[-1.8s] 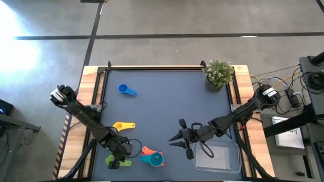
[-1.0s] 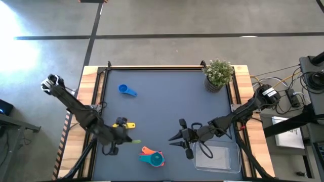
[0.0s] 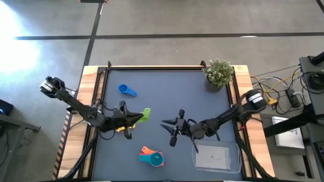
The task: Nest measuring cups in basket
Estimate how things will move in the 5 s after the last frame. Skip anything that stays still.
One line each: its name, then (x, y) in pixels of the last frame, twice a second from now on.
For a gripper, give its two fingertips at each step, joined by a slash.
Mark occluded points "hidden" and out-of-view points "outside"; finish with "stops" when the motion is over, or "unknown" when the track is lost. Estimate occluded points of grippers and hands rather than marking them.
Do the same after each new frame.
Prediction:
green measuring cup: (143, 116) (144, 117) (146, 118) (146, 119) (154, 128) (159, 142) (157, 136) (157, 132) (158, 129) stops
robot's left gripper: (143, 115)/(143, 115) (146, 117)/(146, 117) (147, 119)/(147, 119) (147, 121)/(147, 121) (143, 116)/(144, 124) (142, 120)/(142, 129) (149, 123)/(149, 131) (154, 123)/(154, 127) (153, 123)/(152, 125) (154, 124)/(153, 126) (156, 123)/(155, 125)
robot's right gripper: (161, 123)/(162, 121) (151, 122)/(152, 119) (146, 120)/(147, 118) (148, 120)/(148, 120) (155, 128)/(155, 128) (163, 144)/(163, 144) (162, 140)/(162, 140) (163, 137)/(163, 137) (163, 133)/(163, 133) (165, 135)/(165, 135) (165, 136)/(165, 136)

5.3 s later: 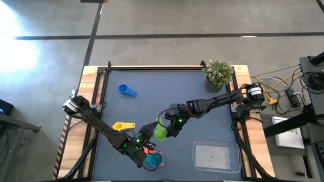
green measuring cup: (160, 130) (161, 131) (161, 131) (159, 139) (157, 146) (154, 154) stops
robot's left gripper: (158, 121)/(157, 123) (161, 120)/(161, 121) (160, 120)/(160, 120) (157, 121)/(157, 121) (153, 139)/(153, 139) (154, 143)/(154, 143) (156, 145)/(156, 145) (156, 142)/(154, 146) (148, 139)/(146, 145) (149, 138)/(146, 144) (154, 137)/(151, 142)
robot's right gripper: (166, 136)/(166, 136) (166, 137)/(166, 137) (166, 138)/(166, 138) (169, 142)/(169, 141) (170, 125)/(171, 122) stops

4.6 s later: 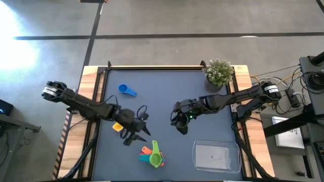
robot's left gripper: (150, 136)/(147, 142) (155, 136)/(153, 141) (157, 139)/(155, 142) (153, 137)/(153, 137) (150, 140)/(150, 140) (151, 137)/(149, 141) (153, 133)/(151, 139) (151, 133)/(149, 139) (147, 135)/(145, 141) (145, 137)/(143, 143) (145, 139)/(142, 145)
robot's right gripper: (170, 124)/(171, 121) (170, 124)/(171, 121) (171, 124)/(171, 121) (171, 124)/(171, 121) (170, 124)/(170, 121) (170, 135)/(169, 132) (162, 139)/(161, 135) (154, 141)/(154, 138) (151, 141)/(151, 138) (149, 144)/(149, 141) (152, 145)/(151, 142)

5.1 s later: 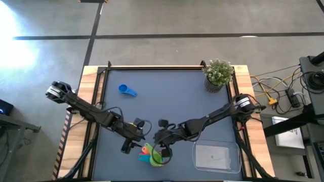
robot's left gripper: (145, 140)/(142, 146) (147, 142)/(144, 147) (150, 142)/(148, 147) (148, 147)/(148, 147) (146, 143)/(146, 143) (149, 144)/(149, 144) (147, 144)/(147, 146) (144, 148)/(142, 156) (147, 149)/(143, 160) (151, 145)/(147, 155) (150, 143)/(146, 153)

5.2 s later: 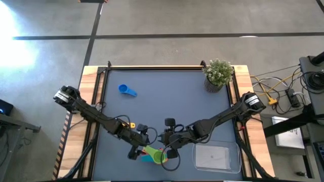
green measuring cup: (156, 155) (156, 155) (157, 156) (157, 157) (157, 157) (157, 156) (157, 153) (158, 150) stops
teal measuring cup: (155, 158) (155, 158) (157, 159) (157, 160) (157, 160) (157, 159) (157, 156) (158, 152) (158, 150) stops
orange measuring cup: (155, 155) (155, 155) (157, 156) (157, 157) (157, 157) (157, 156) (158, 153) (158, 150) stops
pink measuring cup: (155, 157) (155, 157) (157, 158) (157, 158) (157, 158) (157, 157) (158, 154) (158, 150) stops
robot's left gripper: (149, 143)/(146, 153) (149, 145)/(146, 155) (149, 155)/(144, 164) (148, 148)/(145, 158) (149, 143)/(148, 152) (148, 146)/(148, 146) (148, 147)/(148, 147) (148, 148)/(148, 148) (148, 149)/(148, 149) (144, 140)/(144, 140) (135, 118)/(136, 122)
robot's right gripper: (158, 140)/(158, 137) (158, 140)/(158, 137) (158, 140)/(158, 137) (159, 142)/(159, 139) (159, 163)/(158, 162) (156, 169)/(156, 169) (155, 167)/(155, 167) (154, 159)/(154, 159) (153, 155)/(153, 155) stops

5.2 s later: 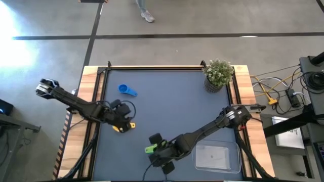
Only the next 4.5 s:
blue measuring cup: (127, 90) hidden hidden hidden (127, 90) (127, 90) (129, 97) (127, 99) stops
robot's left gripper: (131, 112)/(134, 117) (127, 97)/(131, 101) (125, 89)/(130, 92) (125, 88)/(132, 91) (126, 86)/(133, 88) (125, 89)/(132, 92) (131, 92)/(136, 96) (129, 92)/(135, 96) (128, 92)/(134, 96) (132, 95)/(132, 95)
robot's right gripper: (153, 155)/(153, 155) (161, 137)/(161, 137) (171, 132)/(171, 132) (172, 134)/(172, 134) stops

